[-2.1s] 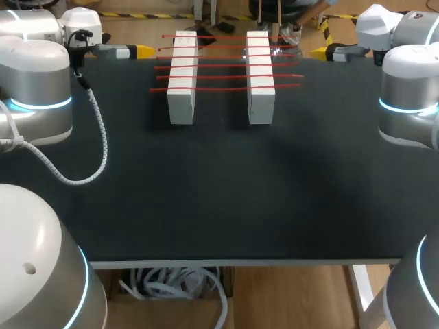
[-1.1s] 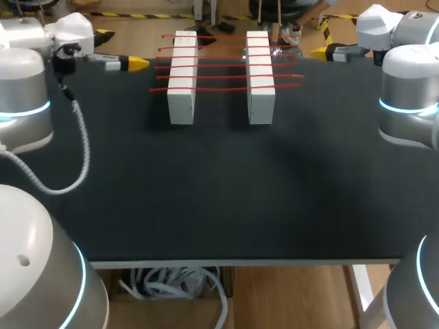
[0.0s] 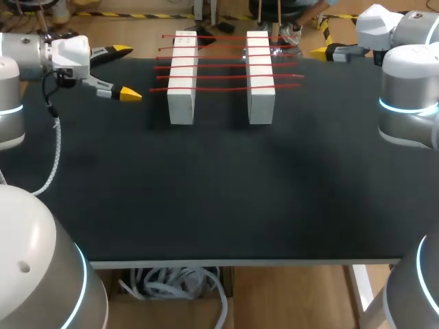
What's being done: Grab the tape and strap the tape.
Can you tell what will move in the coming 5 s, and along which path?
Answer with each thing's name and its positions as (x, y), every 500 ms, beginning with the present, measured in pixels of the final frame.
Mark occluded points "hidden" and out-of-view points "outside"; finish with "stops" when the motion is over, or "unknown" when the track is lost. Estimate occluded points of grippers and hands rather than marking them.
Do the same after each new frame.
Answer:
red zip tie: (225, 89) (225, 89) (225, 89) (225, 89) (225, 89) (225, 89) (224, 88) (219, 86) (212, 74) (209, 62) (206, 53)
robot's left gripper: (136, 71) (142, 85) (146, 90) (150, 91) (151, 90) (152, 91) (151, 89) (143, 75) (140, 59) (137, 44) (136, 33)

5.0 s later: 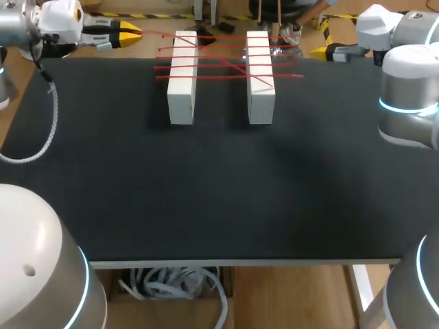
red zip tie: (206, 53) (206, 44) (205, 33) (206, 34) (207, 34) (208, 35) (209, 33) stops
robot's left gripper: (136, 33) (135, 26) (132, 18) (131, 13) (128, 16) (130, 26) (129, 19) stops
robot's right gripper: (332, 36) (332, 36) (332, 36) (332, 36) (332, 36) (332, 36) (332, 36) (332, 36) (332, 36) (332, 36) (344, 35)

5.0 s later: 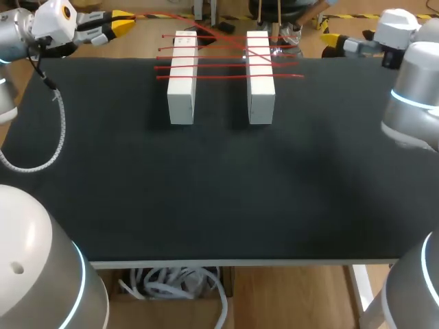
robot's right gripper: (344, 35) (332, 42) (328, 53) (329, 57) (328, 57) (324, 56) (312, 57) (290, 59) (273, 61) (264, 57) (263, 50)

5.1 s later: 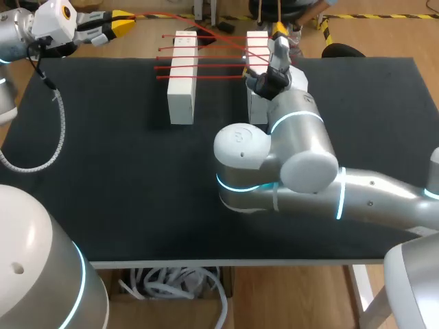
robot's right gripper: (263, 49) (260, 50) (260, 52) (263, 53) (256, 42) (252, 31) (262, 21) (258, 7) (260, 5) stops

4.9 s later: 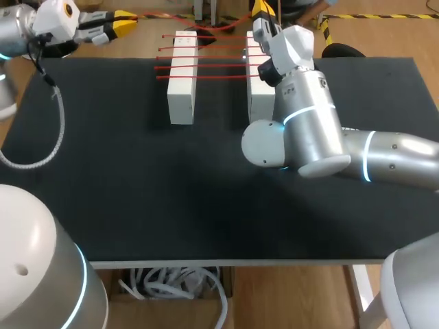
red zip tie: (209, 28) (209, 29) (208, 30) (208, 35) (209, 44) (209, 44) (209, 45) (209, 44) (208, 43) (205, 43) (202, 43)
robot's left gripper: (131, 20) (134, 8) (132, 3) (133, 5) (139, 6) stops
robot's right gripper: (261, 5) (261, 5) (262, 5) (262, 5) (262, 5) (262, 4) (262, 4) (262, 4) outside outside outside

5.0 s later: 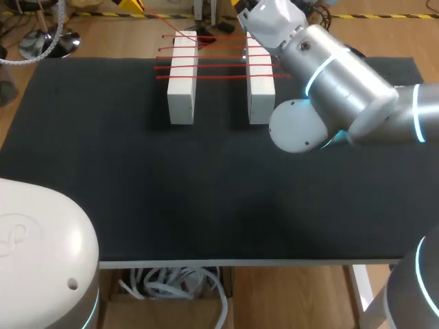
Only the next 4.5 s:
red zip tie: (202, 43) (201, 43) (200, 43) (199, 43) (199, 41) (198, 39) (194, 32) (186, 24) (177, 19) (170, 16)

